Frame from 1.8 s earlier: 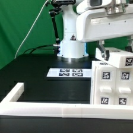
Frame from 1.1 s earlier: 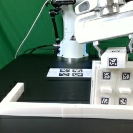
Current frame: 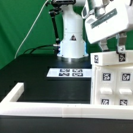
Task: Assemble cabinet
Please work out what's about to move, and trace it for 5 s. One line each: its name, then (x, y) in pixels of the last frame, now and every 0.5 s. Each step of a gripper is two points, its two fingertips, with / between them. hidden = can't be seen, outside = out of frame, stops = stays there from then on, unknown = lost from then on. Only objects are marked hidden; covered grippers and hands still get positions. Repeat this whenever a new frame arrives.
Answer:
gripper: (108, 56)/(118, 53) (111, 55)/(116, 53) (116, 54)/(111, 55) (119, 53)/(108, 55) (122, 50)/(108, 51) (123, 46)/(111, 45) (117, 47)/(122, 43) (113, 46)/outside (111, 45)/outside (108, 50)/outside (107, 57)/(130, 49)

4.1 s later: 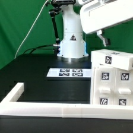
white cabinet top: (115, 59) (115, 59) (115, 59) (115, 59) (114, 59) (113, 59) (113, 59) (109, 58) (107, 57) (114, 58) (117, 59)
white cabinet body with doors: (114, 86) (114, 86) (114, 86) (114, 86) (112, 86) (111, 86) (111, 86) (110, 85) (110, 85) (113, 85) (114, 86)
gripper: (110, 45)/outside (107, 54)/outside (107, 56)/(129, 49) (108, 60)/(126, 53) (107, 62)/(124, 57) (106, 62)/(122, 57) (103, 61)/(125, 58) (98, 60)/(121, 58) (95, 58)/(113, 56) (106, 58)/(115, 58) (112, 58)/(113, 59)

